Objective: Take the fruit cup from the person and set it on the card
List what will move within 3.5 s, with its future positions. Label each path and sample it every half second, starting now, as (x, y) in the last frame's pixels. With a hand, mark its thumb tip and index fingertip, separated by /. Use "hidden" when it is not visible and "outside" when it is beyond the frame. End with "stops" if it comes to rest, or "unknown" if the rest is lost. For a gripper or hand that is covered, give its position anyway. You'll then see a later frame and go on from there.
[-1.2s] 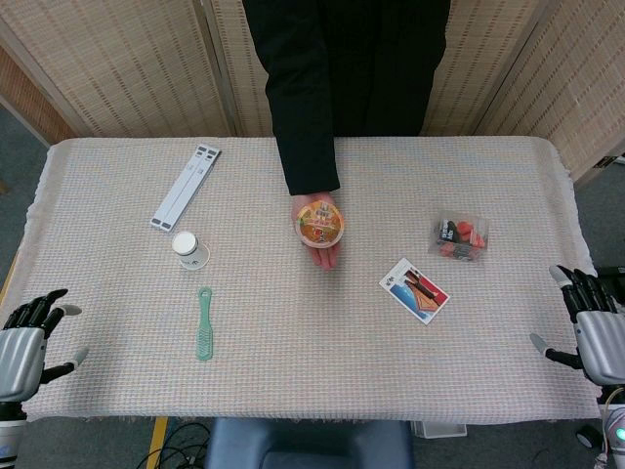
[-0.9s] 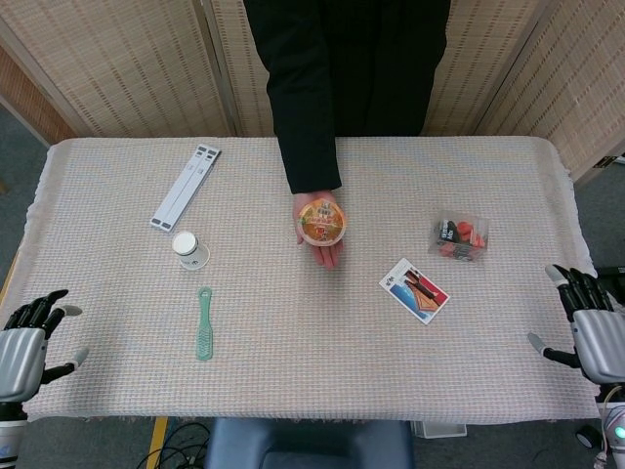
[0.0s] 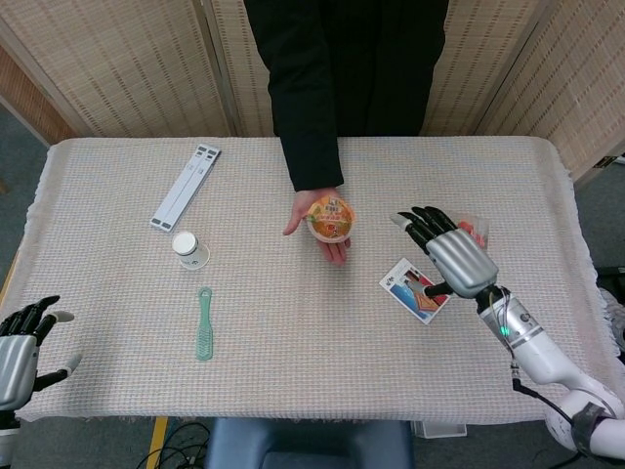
orange fruit cup: (330, 219) (329, 219) (334, 221) (358, 223) (414, 241) (405, 263) (409, 268) (409, 268)
left robot hand: (80, 356)/(74, 318) (73, 360)/(65, 321) (67, 365)/(59, 326) (68, 365)/(60, 327) (75, 363)/(67, 325) stops
right robot hand: (414, 289)/(392, 217) (344, 253)/(319, 191) (324, 243)/(303, 193) (342, 235)/(335, 211) (399, 259)/(391, 236) (392, 276)/(385, 258) (399, 288)/(383, 242) (453, 283)/(444, 225)
human hand: (284, 234)/(330, 260) (283, 233)/(330, 260) (285, 234)/(333, 261) (286, 236)/(336, 263) (277, 233)/(325, 262) (277, 232)/(324, 261) (277, 230)/(324, 258) (274, 226)/(321, 255)

